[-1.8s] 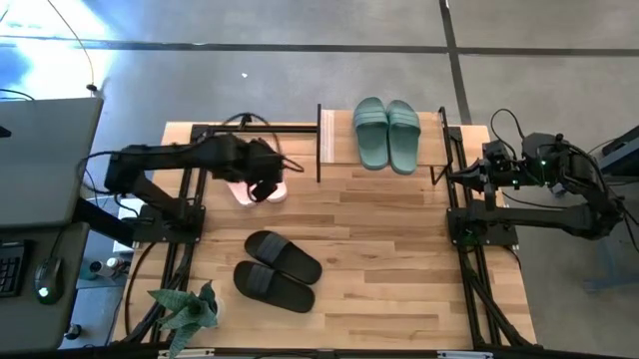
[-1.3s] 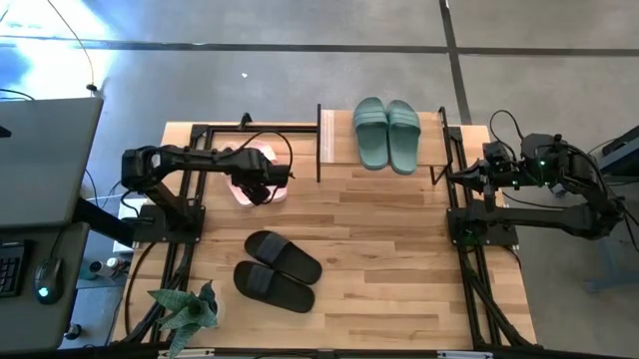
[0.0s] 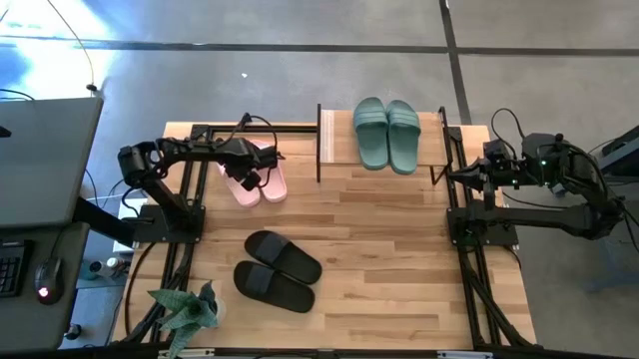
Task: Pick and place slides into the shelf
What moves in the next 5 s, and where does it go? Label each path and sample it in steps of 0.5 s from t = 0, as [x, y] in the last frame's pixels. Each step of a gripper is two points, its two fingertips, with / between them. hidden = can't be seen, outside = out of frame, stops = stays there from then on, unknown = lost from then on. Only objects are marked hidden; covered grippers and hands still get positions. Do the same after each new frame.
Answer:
pink slide sandal: [238, 177] [238, 177] [241, 176] [257, 161] [296, 171] [341, 212] [351, 230] [344, 212] [341, 200] [337, 195] [335, 193]
robot's left gripper: [227, 162]/[234, 169] [231, 166]/[232, 167] [231, 169]/[231, 169] [241, 155]/[241, 155] [284, 142]/[284, 142] [344, 202]/[344, 202] [350, 217]/[350, 217] [345, 198]/[345, 198] [340, 183]/[340, 183] [335, 183]/[335, 183] [334, 179]/[334, 179]

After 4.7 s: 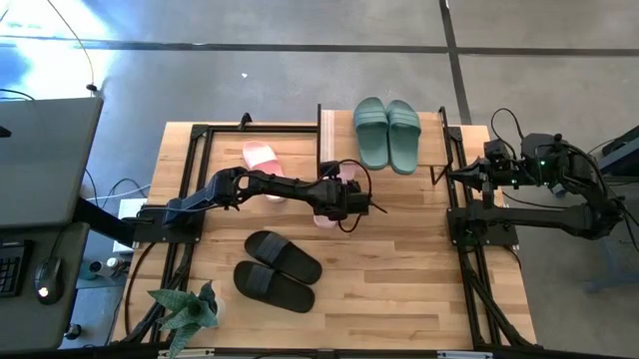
robot's left gripper: [335, 181]/[335, 181] [334, 178]/[334, 180] [334, 180]/[336, 188] [337, 180]/[339, 189] [334, 190]/[336, 200] [333, 198]/[336, 207] [326, 197]/[330, 206] [318, 190]/[322, 200] [309, 177]/[314, 188] [310, 190]/[313, 200] [284, 171]/[289, 181]

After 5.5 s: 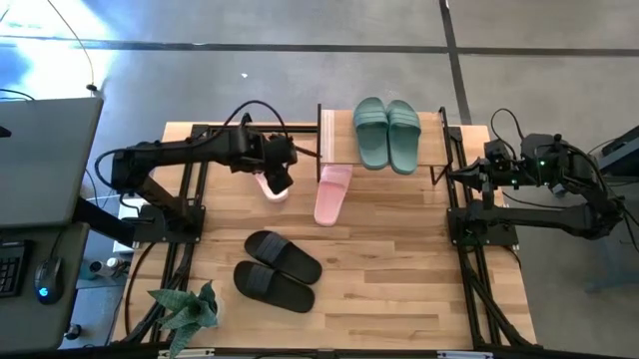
pink slide sandal: [266, 172] [266, 172] [266, 172] [266, 172] [266, 172] [266, 171] [268, 170] [268, 170] [270, 167] [277, 153] [299, 160]
robot's left gripper: [270, 156]/[276, 164] [264, 150]/[269, 158] [262, 156]/[266, 165] [261, 158]/[264, 166] [252, 165]/[256, 172] [259, 156]/[263, 163] [254, 153]/[258, 160] [257, 160]/[257, 161] [258, 158]/[258, 158] [262, 139]/[262, 139] [285, 136]/[285, 136]

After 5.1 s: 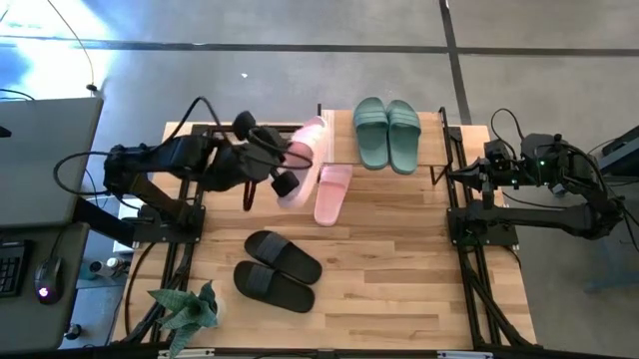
pink slide sandal: [304, 163] [333, 192] [351, 214] [359, 231] [361, 239] [360, 237] [364, 223] [363, 208] [363, 202] stops
robot's left gripper: [292, 141]/[292, 141] [331, 168]/[331, 168] [358, 197]/[358, 197] [361, 216]/[361, 216] [361, 225]/[361, 225] [364, 225]/[364, 225] [366, 206]/[366, 206] [365, 194]/[365, 194] [362, 184]/[362, 184] stops

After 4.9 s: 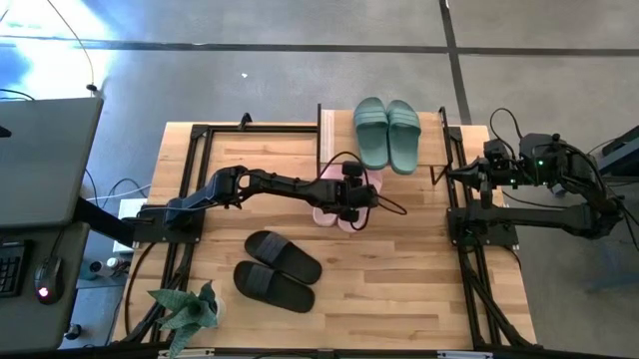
pink slide sandal: [333, 192] [333, 192] [333, 192] [333, 192] [333, 192] [333, 192] [335, 181] [337, 172] stops
robot's left gripper: [360, 182]/[359, 187] [363, 180]/[362, 189] [346, 206]/[346, 216] [320, 242]/[319, 247] [314, 239]/[314, 240] [323, 231]/[323, 231] [330, 213]/[330, 213] [334, 200]/[334, 201] [336, 200]/[336, 200] [336, 208]/[336, 208] [326, 244]/[325, 245]

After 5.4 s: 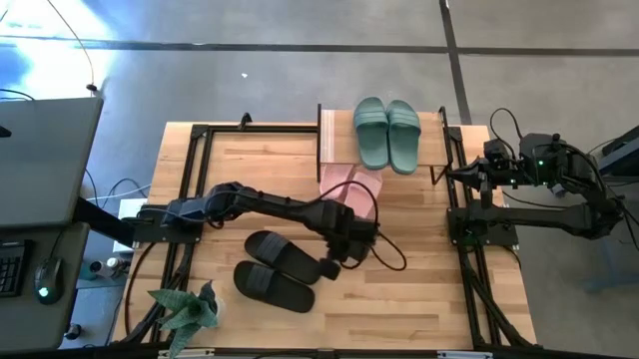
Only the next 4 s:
pink slide sandal: [361, 198] [361, 198] [365, 190] [368, 179] [371, 175] stops
robot's left gripper: [345, 257]/[345, 257] [340, 242]/[340, 242] [351, 226]/[351, 227] [354, 209]/[354, 210] [354, 204]/[354, 204] [362, 224]/[362, 224] [381, 237]/[381, 237] [387, 257]/[387, 257] [374, 238]/[374, 239]

